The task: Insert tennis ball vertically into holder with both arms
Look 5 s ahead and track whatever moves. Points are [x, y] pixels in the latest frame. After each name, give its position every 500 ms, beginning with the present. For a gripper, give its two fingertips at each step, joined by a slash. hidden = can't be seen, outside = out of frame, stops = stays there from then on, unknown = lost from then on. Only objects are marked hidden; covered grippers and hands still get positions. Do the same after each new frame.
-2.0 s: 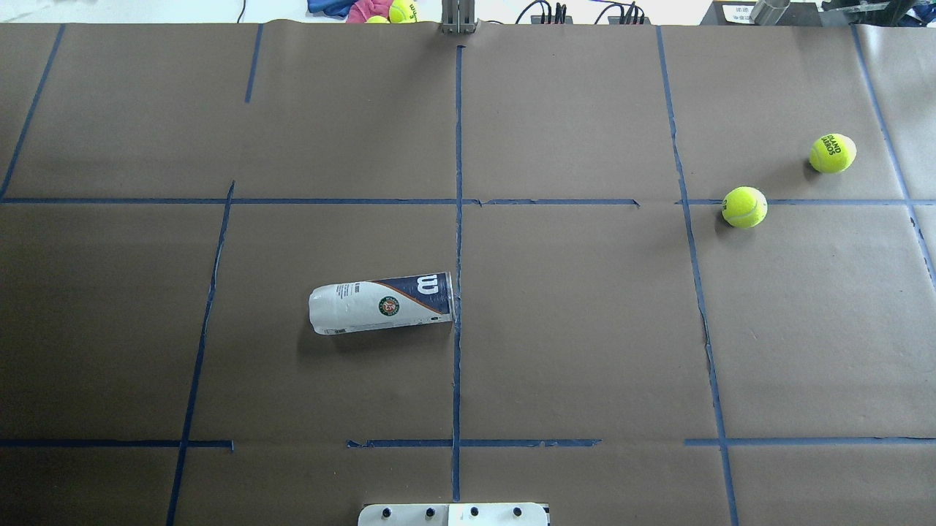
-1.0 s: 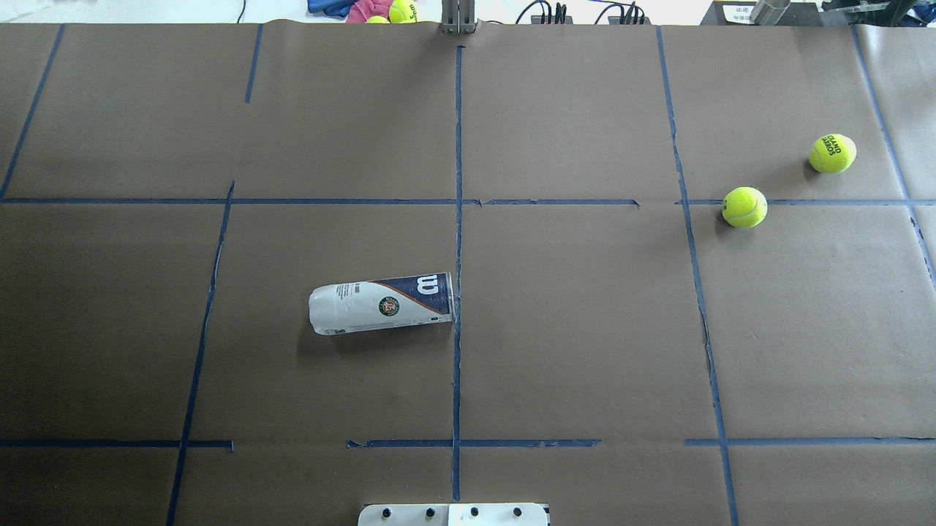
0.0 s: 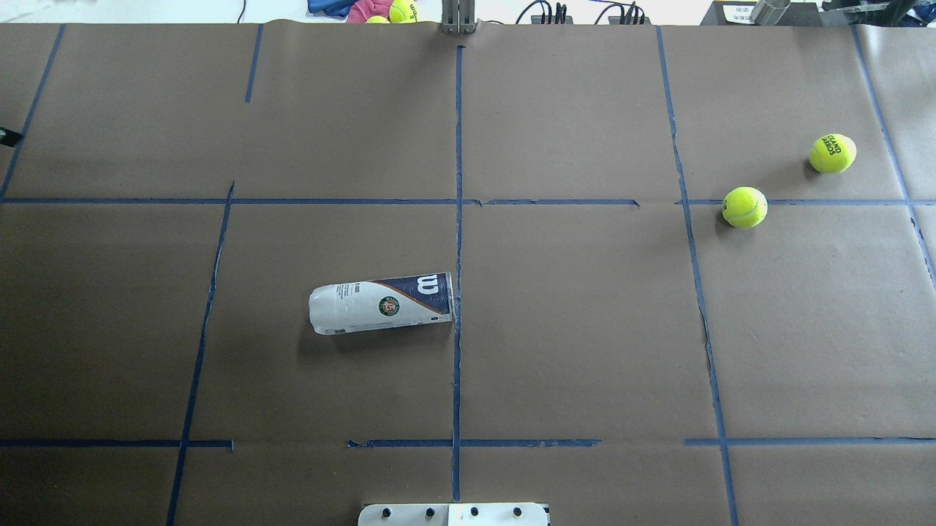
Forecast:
white and blue tennis ball can: [382, 304] [382, 304] [382, 304] [382, 304] hidden hidden hidden hidden hidden hidden [436, 269]
robot's left gripper: [35, 98]/[69, 142] [247, 126]/[270, 175] [368, 197]/[391, 251] [407, 238]/[422, 298] [424, 272]/[432, 330] [432, 275]/[441, 331] [426, 272]/[435, 326] [426, 272]/[434, 324] [427, 274]/[435, 323] [440, 271]/[447, 314] [483, 235]/[495, 285]

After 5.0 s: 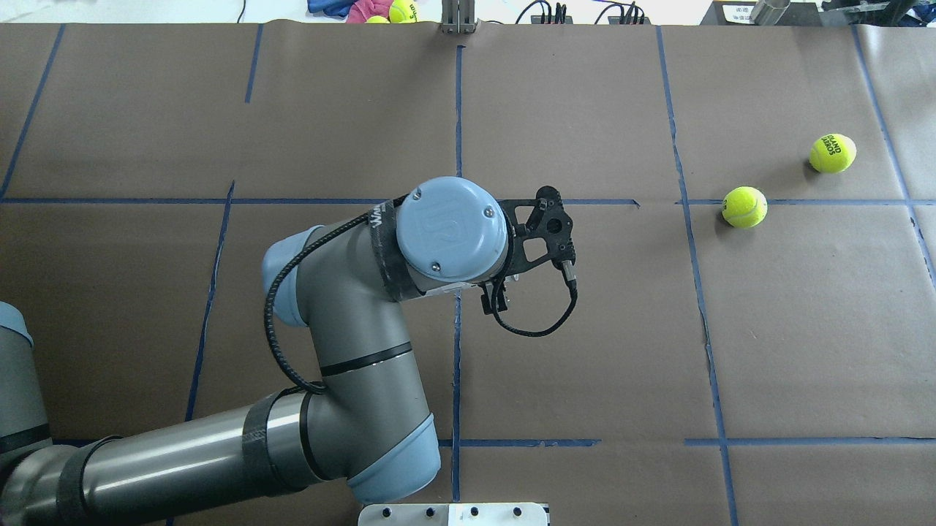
white and blue tennis ball can: [436, 269] [480, 273] [490, 263] [479, 233] [461, 210] [450, 211] [445, 223] [440, 235] stops
robot's left gripper: [483, 235]/[495, 285] [527, 215]/[548, 275] [526, 200]/[555, 265] [504, 160]/[541, 218] [456, 149]/[495, 195] [443, 180]/[479, 222] [440, 194]/[475, 237] stops
robot's right gripper: outside outside outside outside outside outside outside outside [886, 173]/[935, 160] [744, 169]/[793, 154] [717, 183]/[765, 166]

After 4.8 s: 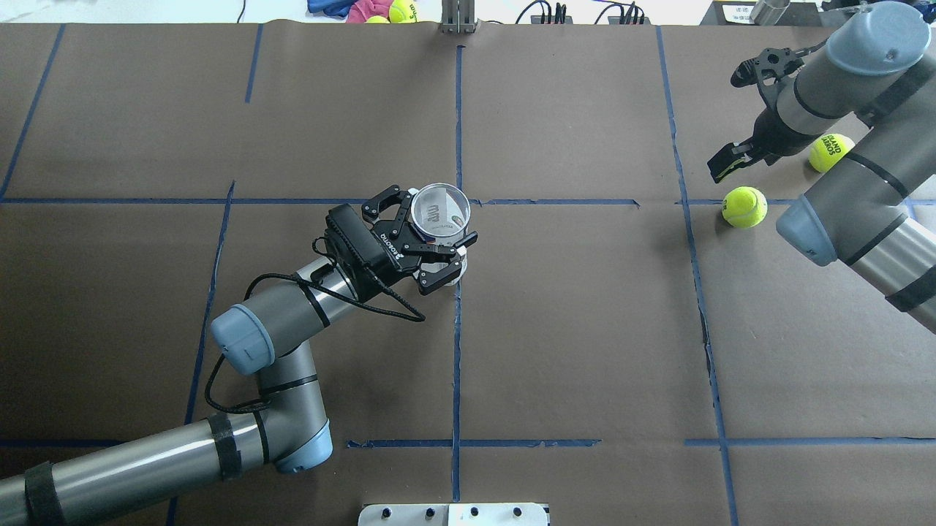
yellow tennis ball: [744, 207] [747, 207] [749, 207] [747, 206] [739, 165] [708, 149] [538, 169] [479, 190] [440, 204] hidden hidden
robot's right gripper: [717, 177]/[765, 161] [718, 194]/[766, 177] [722, 210]/[764, 194] [723, 205]/[756, 192] [712, 167]/[748, 159] [651, 145]/[694, 146] [513, 161]/[562, 171] [424, 182]/[472, 194] [419, 193]/[467, 204] [409, 189]/[478, 205] [425, 176]/[495, 188]

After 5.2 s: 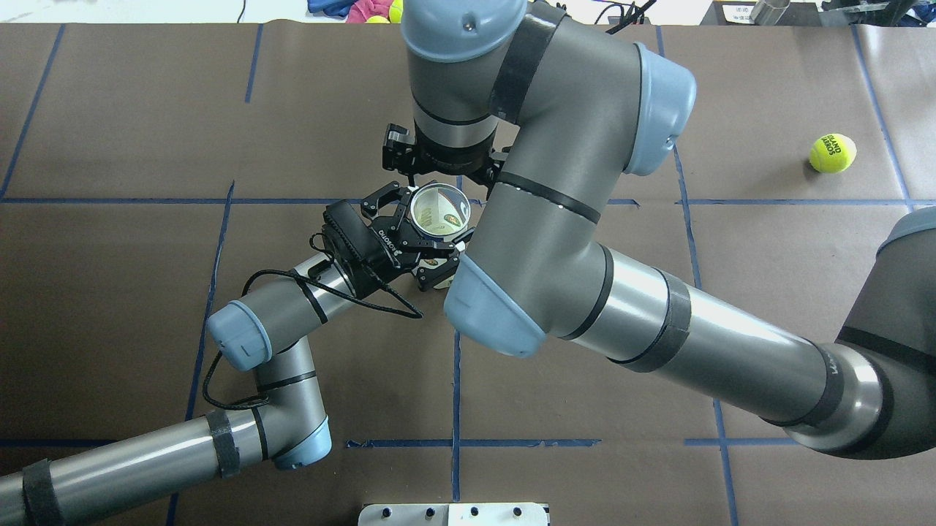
yellow tennis ball with logo: [832, 153] hidden hidden [832, 153] [832, 153] [832, 153] [820, 137] [755, 118] [648, 122] [532, 153] [451, 184]
robot's right gripper: [448, 160]/[517, 170] [580, 100]/[648, 97] [754, 87]/[808, 68] [823, 129]/[864, 106] [823, 163]/[862, 137] [816, 173]/[850, 149] [797, 147]/[826, 131] [722, 123]/[758, 114] [586, 140]/[633, 139] [464, 173]/[514, 177] [423, 192]/[472, 196]

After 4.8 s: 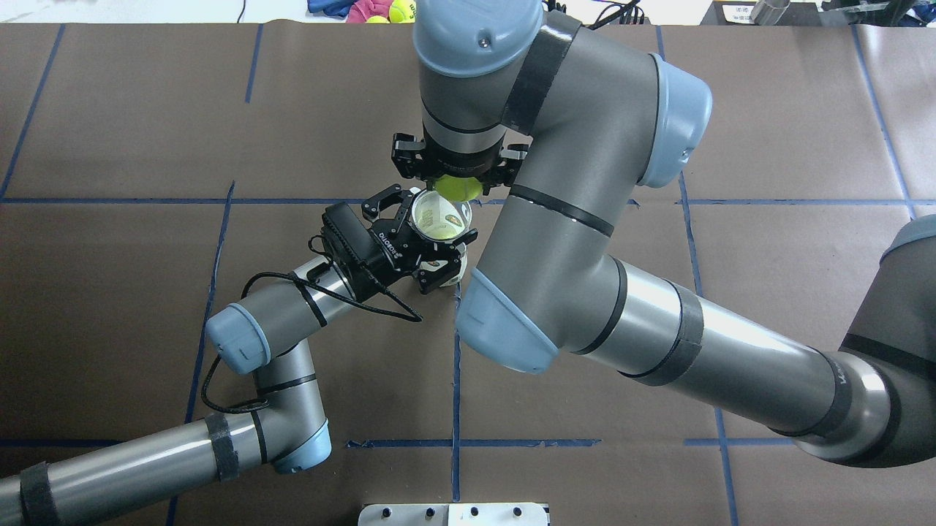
yellow tennis ball with logo: [458, 178] [437, 196] [440, 200] [443, 238] stops
robot's left gripper: [443, 189]/[477, 230] [443, 189]/[477, 230] [442, 188]/[476, 229] [441, 187]/[475, 228] [440, 185]/[474, 227] [435, 168]/[474, 214] [427, 136]/[472, 189] [364, 68]/[414, 124] [242, 18]/[293, 72] [94, 14]/[156, 55] outside/[18, 115]
robot's right gripper: [432, 186]/[481, 190] [413, 201]/[462, 205] [416, 206]/[465, 209] [404, 204]/[474, 209] [421, 185]/[492, 187] [532, 118]/[600, 112] [661, 93]/[723, 77] [828, 95]/[882, 72] outside outside outside

